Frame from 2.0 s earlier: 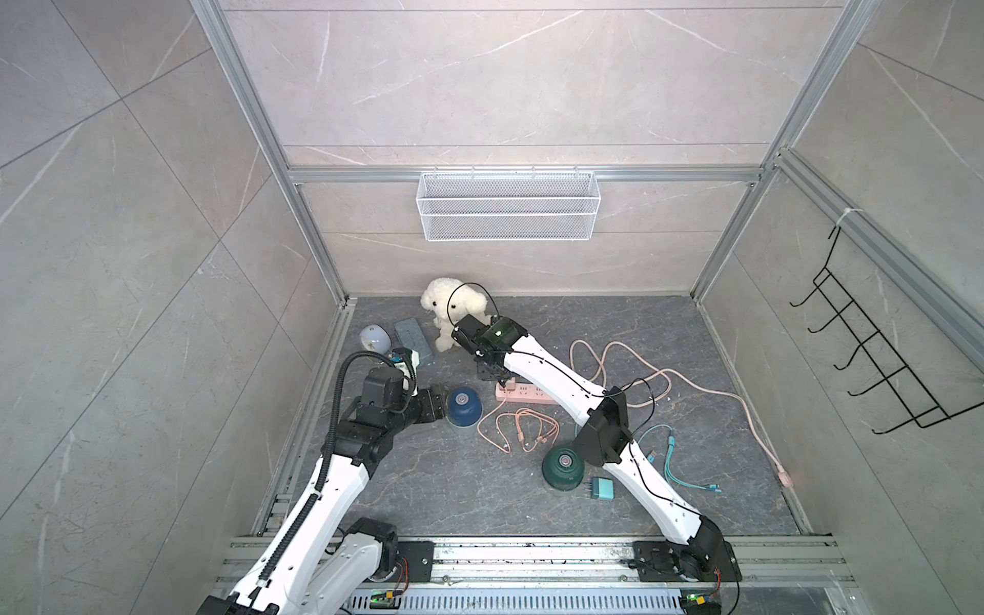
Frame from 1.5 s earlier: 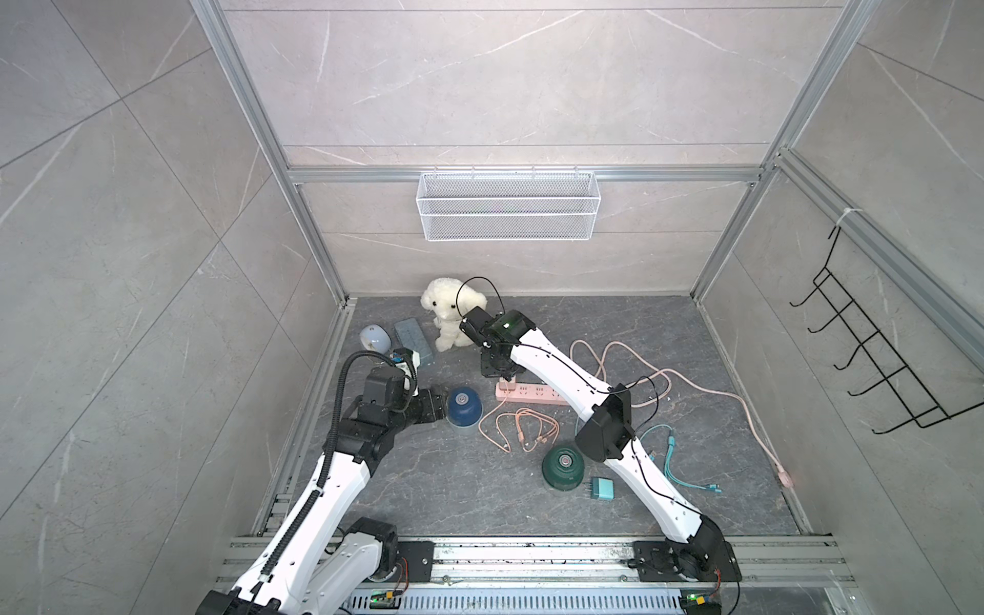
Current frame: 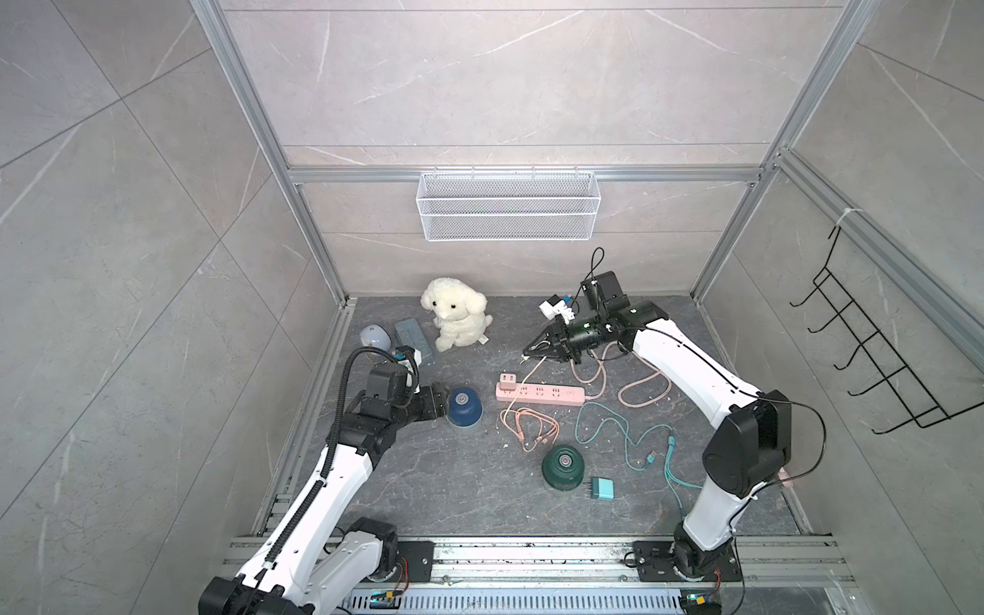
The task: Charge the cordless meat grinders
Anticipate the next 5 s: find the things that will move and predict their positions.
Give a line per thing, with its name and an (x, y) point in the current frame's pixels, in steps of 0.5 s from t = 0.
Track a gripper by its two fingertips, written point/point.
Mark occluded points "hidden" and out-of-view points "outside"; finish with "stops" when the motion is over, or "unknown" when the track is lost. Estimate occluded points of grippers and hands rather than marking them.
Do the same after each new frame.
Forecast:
robot's right gripper: (524, 354)/(526, 355) (528, 359)/(529, 360) (518, 373)/(520, 374) (517, 373)/(519, 373) (510, 368)/(513, 368) (512, 371)/(514, 371) (512, 373)/(514, 374) (509, 374)/(512, 374) (509, 376)/(512, 376) (502, 381)/(520, 380) (540, 399)/(560, 398)

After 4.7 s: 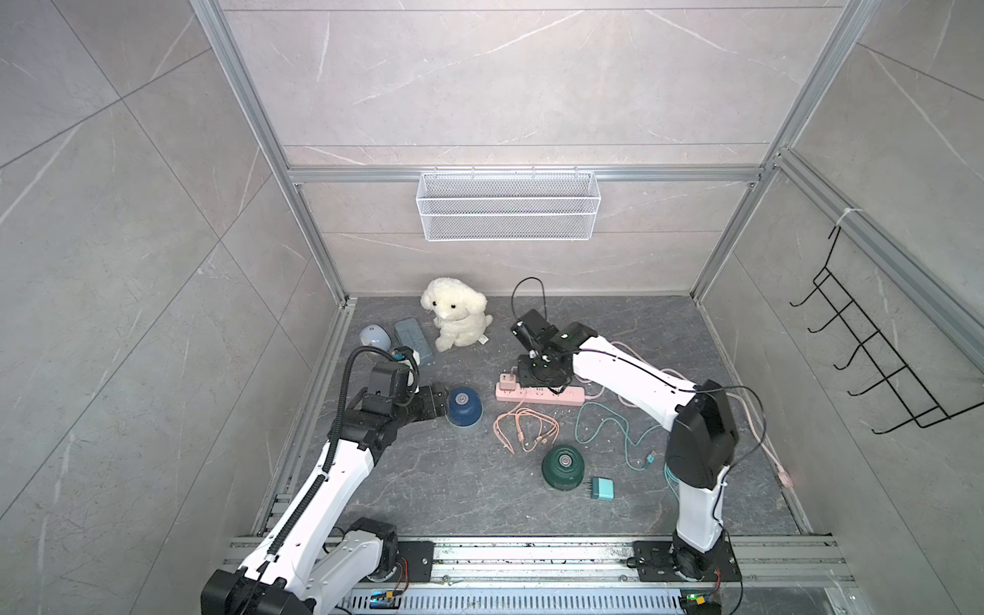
pink charging cable: (526, 426) (520, 426) (515, 426) (508, 425) (504, 421) stops
robot's left gripper: (419, 398)/(450, 392) (432, 395)/(462, 390) (434, 394)/(463, 390) (433, 394)/(463, 390) (433, 394)/(463, 390) (444, 397)/(472, 394) (479, 407)/(502, 401) (494, 416)/(511, 410) (503, 409)/(510, 406) stops
robot's right gripper: (524, 379)/(543, 379) (537, 405)/(558, 404) (541, 436)/(562, 437) (535, 434)/(542, 435) (531, 421)/(534, 422) (525, 409)/(527, 410) (515, 397)/(516, 398) (512, 397)/(513, 398) (510, 396)/(511, 397) (519, 406)/(522, 408) (530, 393)/(538, 398)

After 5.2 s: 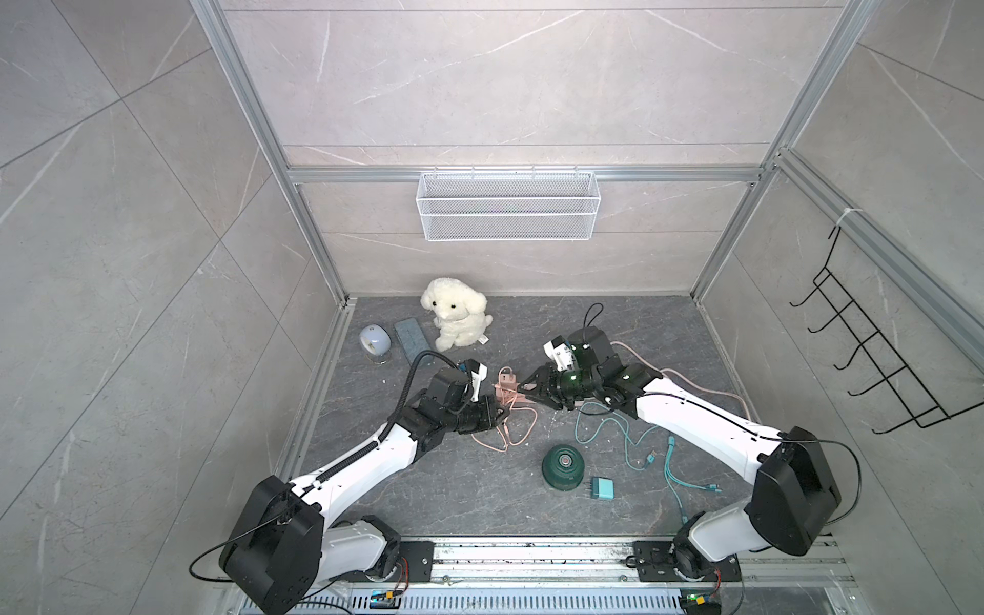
robot's left gripper: (505, 412)/(508, 412) (505, 413)/(508, 413) (504, 414)/(507, 414) (501, 416)/(512, 415) (494, 415)/(506, 410) (495, 393)/(503, 385) (495, 382)/(501, 373) (502, 373)/(503, 371) (493, 364)/(494, 363) (511, 389)/(512, 389) (512, 400)/(513, 400)
robot's right gripper: (517, 389)/(525, 395) (501, 397)/(509, 404) (500, 399)/(504, 403) (506, 403)/(506, 404) (508, 394)/(508, 395) (507, 378)/(508, 378) (508, 361)/(508, 362) (509, 360)/(509, 360) (507, 365)/(513, 373) (517, 381)/(524, 373) (521, 402)/(521, 395)

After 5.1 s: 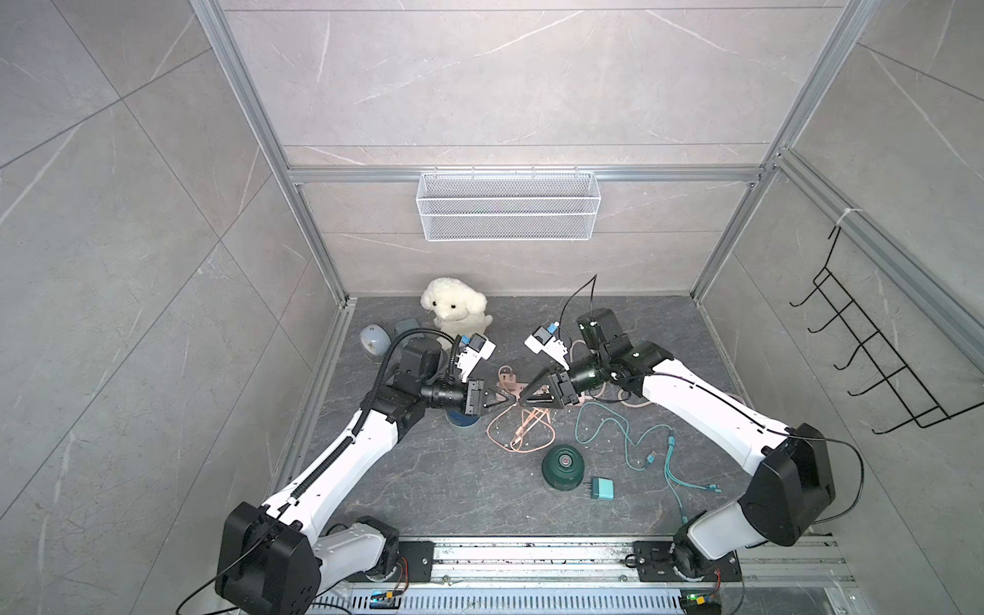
pink charging cable: (521, 420) (524, 422) (522, 427) (509, 441) stops
robot's left gripper: (513, 399)/(514, 400) (514, 397)/(515, 398) (482, 375)/(498, 375) (440, 393)/(469, 384) (438, 402)/(468, 390) (450, 400)/(481, 390) (450, 411)/(486, 403) (446, 416)/(478, 402) stops
robot's right gripper: (520, 403)/(521, 397) (519, 404)/(519, 403) (514, 405)/(514, 405) (485, 418)/(486, 418) (477, 419)/(477, 420) (486, 424)/(486, 425) (491, 427)/(491, 427) (490, 420)/(490, 420) (486, 424)/(486, 424) stops

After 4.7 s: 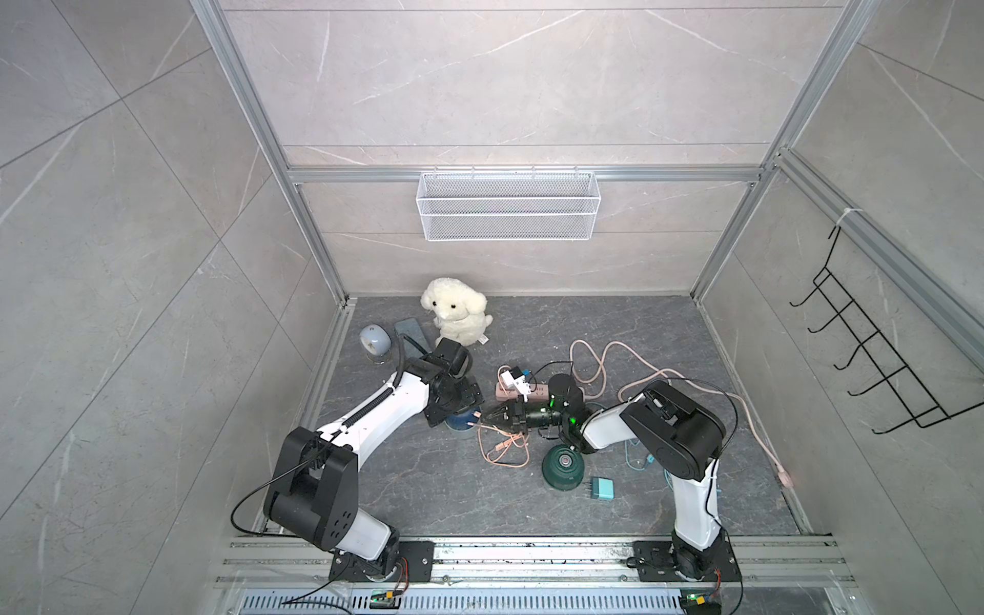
robot's left gripper: (446, 417)/(478, 401) (446, 417)/(477, 401) (447, 417)/(478, 401) (446, 414)/(477, 397) (446, 410)/(477, 394) (445, 407)/(476, 392) (444, 406)/(475, 391) (445, 414)/(479, 398) (446, 415)/(482, 398) (433, 418)/(468, 395) (425, 406)/(454, 377)

